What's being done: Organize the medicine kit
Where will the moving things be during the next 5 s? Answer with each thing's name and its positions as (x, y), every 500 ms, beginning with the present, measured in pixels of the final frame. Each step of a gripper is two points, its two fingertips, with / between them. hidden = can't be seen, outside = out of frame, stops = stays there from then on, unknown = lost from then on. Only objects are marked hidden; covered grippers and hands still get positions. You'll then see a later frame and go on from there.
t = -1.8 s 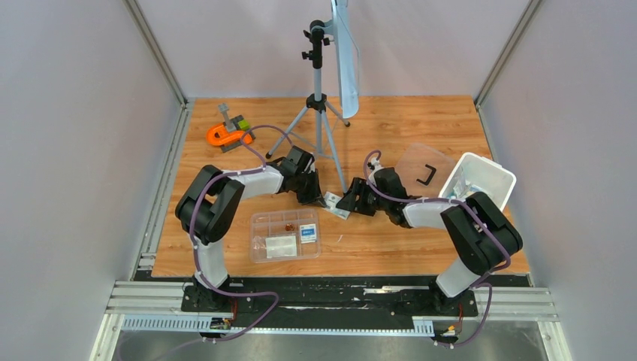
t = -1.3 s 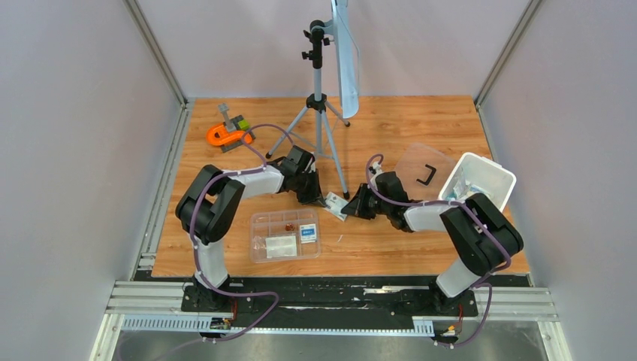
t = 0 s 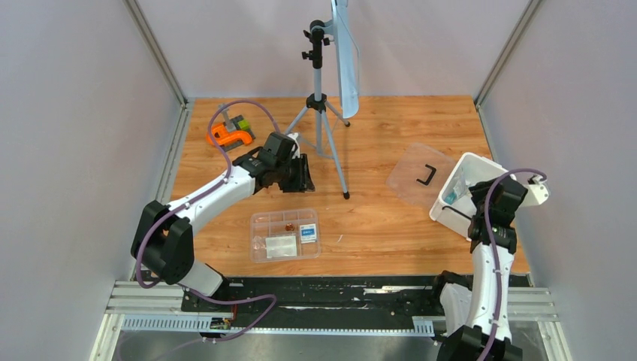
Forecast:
clear divided tray: (285, 235) (285, 235) (285, 235) (285, 235) (285, 235) (285, 235) (292, 238) (307, 239) (344, 235) (355, 236) (356, 234)
robot's left gripper: (305, 190)/(314, 189) (305, 191)/(314, 190) (284, 190)/(294, 189) (247, 197)/(257, 194) (231, 198)/(242, 194) (232, 201)/(243, 196) (233, 203)/(244, 198) (237, 201)/(247, 197) (243, 199)/(253, 195) stops
robot's right gripper: (480, 183)/(486, 193) (461, 172)/(472, 185) (416, 163)/(430, 168) (331, 212)/(345, 208) (295, 215)/(302, 212) (296, 221)/(302, 219) (298, 223)/(299, 222) (316, 221)/(317, 221) (350, 214)/(351, 214) (360, 217)/(367, 212) (365, 211)/(373, 207)

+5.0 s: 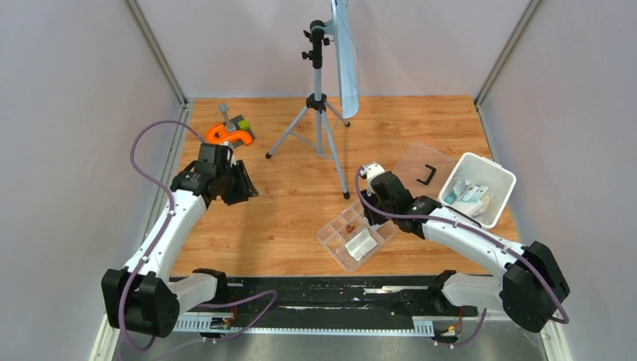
clear divided tray: (356, 234) (356, 234) (356, 232) (361, 224) (368, 218) (377, 211) (379, 210) (378, 217) stops
robot's right gripper: (366, 214)/(373, 210) (365, 222)/(372, 218) (371, 226)/(373, 225) (375, 217)/(376, 216) (384, 209)/(385, 208) (398, 196)/(399, 195) (391, 202)/(392, 201) (390, 204)/(393, 200) (385, 182)/(389, 181) (386, 199)/(389, 201) (386, 209)/(390, 212)

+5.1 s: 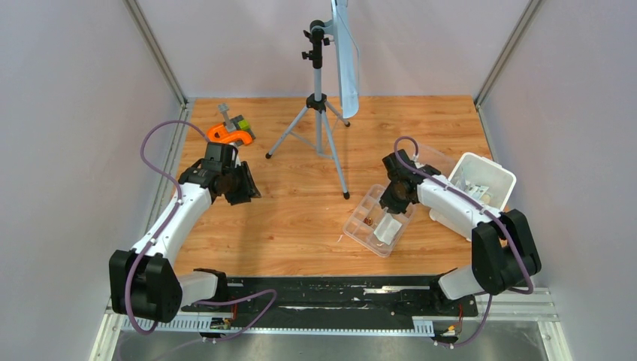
clear divided tray: (379, 220) (379, 220) (379, 220) (379, 220) (377, 219) (373, 217) (370, 218) (372, 217) (390, 205) (432, 170) (465, 170)
robot's right gripper: (384, 207)/(388, 210) (382, 208)/(386, 211) (381, 214)/(386, 217) (380, 214)/(385, 217) (378, 214)/(383, 217) (374, 212)/(378, 214) (370, 215)/(378, 218) (373, 216)/(375, 217) (387, 201)/(390, 202) (449, 161)/(452, 162) (482, 162)/(485, 163)

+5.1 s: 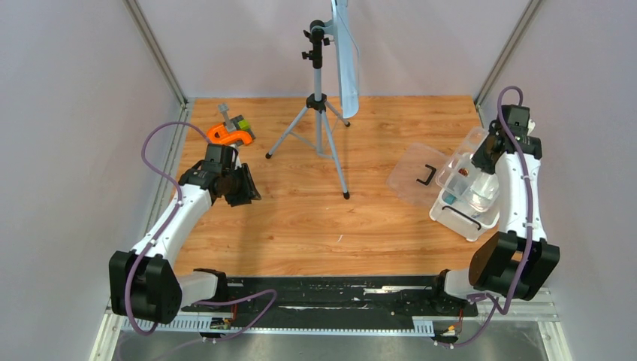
clear divided tray: (474, 171) (468, 182) (469, 183) (465, 188) (461, 193) (464, 189) (473, 178) (473, 186) (473, 191) stops
robot's right gripper: (480, 167)/(483, 168) (473, 180)/(475, 182) (474, 180)/(477, 182) (468, 187)/(471, 189) (461, 195)/(464, 197) (477, 164)/(479, 165) (479, 170)/(482, 172) (478, 183)/(481, 184) (480, 185)/(483, 186) (479, 188)/(482, 189) (475, 191)/(478, 192)

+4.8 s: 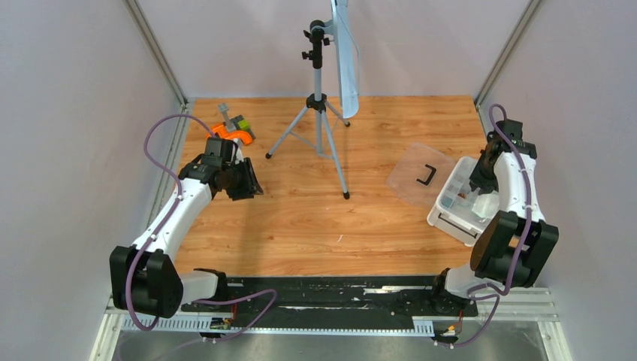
robot's right gripper: (476, 191)/(479, 192) (475, 191)/(478, 192) (469, 175)/(486, 185) (426, 148)/(441, 154) (407, 165)/(423, 170) (396, 162)/(413, 170) (387, 145)/(403, 154) (461, 154)/(480, 171) (399, 165)/(420, 174) (412, 165)/(431, 174) (407, 164)/(427, 174)

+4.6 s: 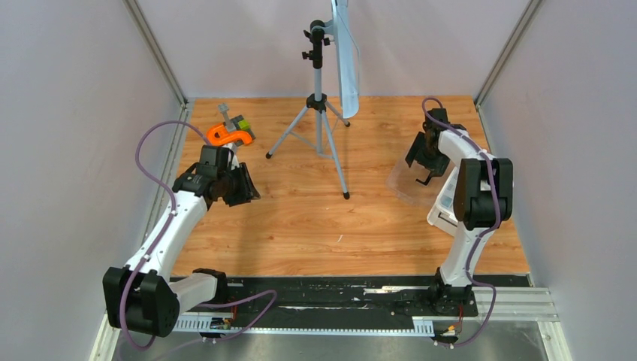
clear lid with black handle: (421, 175) (409, 171) (398, 168) (397, 167) (396, 167) (395, 166) (394, 166) (392, 166) stops
robot's left gripper: (250, 199)/(259, 196) (250, 199)/(259, 196) (272, 201)/(280, 198) (311, 202)/(319, 202) stops
robot's right gripper: (412, 167)/(432, 176) (401, 161)/(420, 172) (395, 151)/(413, 163) (403, 155)/(419, 168) (397, 154)/(411, 167) (393, 152)/(407, 165) (393, 147)/(404, 160) (401, 147)/(414, 160) (396, 149)/(409, 161) (388, 145)/(398, 156) (393, 151)/(406, 163)

